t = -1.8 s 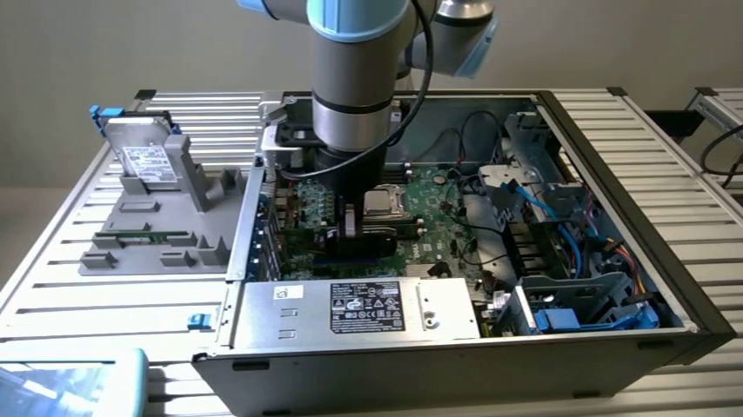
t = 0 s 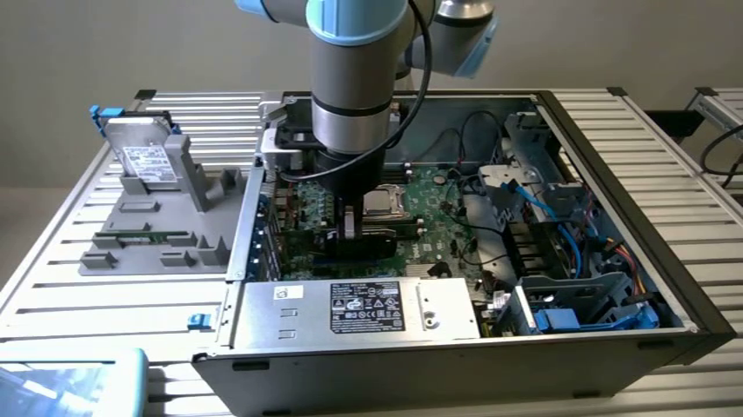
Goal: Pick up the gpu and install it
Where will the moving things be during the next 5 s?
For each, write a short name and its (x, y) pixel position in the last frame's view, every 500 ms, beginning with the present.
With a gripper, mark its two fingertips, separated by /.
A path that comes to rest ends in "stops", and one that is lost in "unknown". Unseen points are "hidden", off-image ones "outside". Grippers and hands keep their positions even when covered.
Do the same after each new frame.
gripper: (344, 241)/(345, 252) (344, 241)/(345, 252) (344, 241)/(345, 252) (345, 241)/(345, 252) (345, 241)/(345, 252) (345, 241)/(345, 252) (345, 238)/(346, 254) (345, 230)/(346, 249) (344, 219)/(345, 238) (343, 207)/(344, 226) (342, 199)/(343, 218)

